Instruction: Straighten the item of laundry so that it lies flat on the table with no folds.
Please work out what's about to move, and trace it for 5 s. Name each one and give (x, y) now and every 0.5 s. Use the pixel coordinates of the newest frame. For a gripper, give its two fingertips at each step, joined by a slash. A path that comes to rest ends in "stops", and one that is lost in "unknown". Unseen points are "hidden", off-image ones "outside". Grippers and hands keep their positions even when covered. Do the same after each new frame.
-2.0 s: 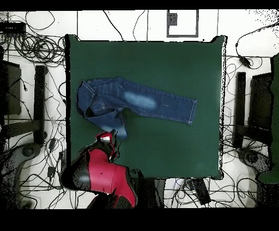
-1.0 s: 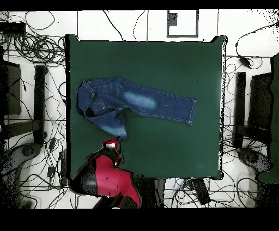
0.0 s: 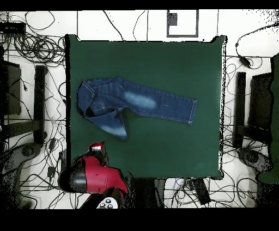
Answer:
gripper: (107, 141)/(109, 149) (99, 142)/(101, 150) (96, 143)/(97, 151) (100, 149)/(101, 157) (102, 150)/(102, 158) (102, 150)/(102, 158) (100, 151)/(101, 159) (94, 154)/(95, 163) (97, 152)/(97, 161) (107, 143)/(106, 152) (112, 134)/(112, 143)

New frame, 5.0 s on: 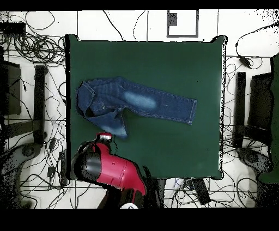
gripper: (112, 134)/(112, 143) (113, 129)/(113, 138) (114, 124)/(113, 134) (119, 117)/(119, 126) (121, 118)/(121, 126) (123, 120)/(123, 128) (125, 120)/(124, 128) (130, 123)/(130, 123) (132, 123)/(132, 123) (133, 123)/(133, 123) (130, 119)/(130, 119)

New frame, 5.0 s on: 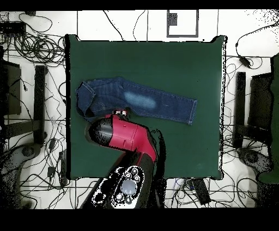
gripper: (130, 119)/(130, 119) (131, 115)/(131, 115) (136, 107)/(136, 107) (136, 100)/(136, 100) (128, 93)/(128, 93) (123, 93)/(123, 93) (120, 95)/(120, 95) (119, 92)/(120, 100) (120, 91)/(121, 101) stops

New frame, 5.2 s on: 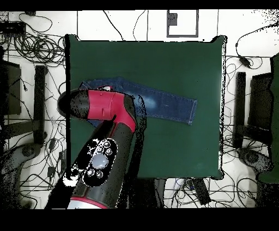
gripper: (119, 92)/(121, 101) (118, 93)/(119, 102) (118, 94)/(119, 104) (119, 100)/(120, 110) (118, 106)/(119, 116) (115, 108)/(116, 117) (116, 108)/(117, 117) (120, 107)/(121, 115) (123, 106)/(124, 115) (125, 109)/(126, 112) (126, 109)/(126, 109)

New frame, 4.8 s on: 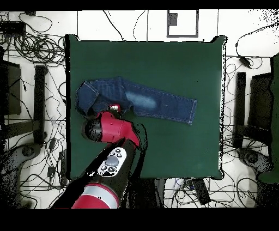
blue denim jeans: (128, 105) (129, 105) (131, 105) (136, 106) (139, 106) (139, 107) (148, 113) (156, 131) (160, 136) (173, 143) (176, 149)
gripper: (126, 109)/(126, 109) (127, 109)/(127, 109) (132, 110)/(132, 110) (145, 116)/(145, 116) (145, 117)/(145, 117) (145, 118)/(145, 118) (147, 125)/(147, 125) (156, 144)/(156, 144) (172, 158)/(172, 158) (195, 170)/(195, 170) (200, 178)/(200, 178)

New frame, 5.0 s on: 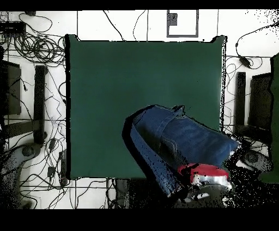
blue denim jeans: (176, 149) (174, 156) (172, 157) (194, 168) (174, 146) (161, 135) stops
gripper: (200, 176)/(200, 176) (200, 190)/(200, 190) (200, 194)/(200, 194) (225, 215)/(225, 215) (260, 224)/outside (273, 230)/outside outside (255, 204)/outside (243, 166)/(241, 189) (232, 160)/(230, 181) (236, 155)/(234, 175)

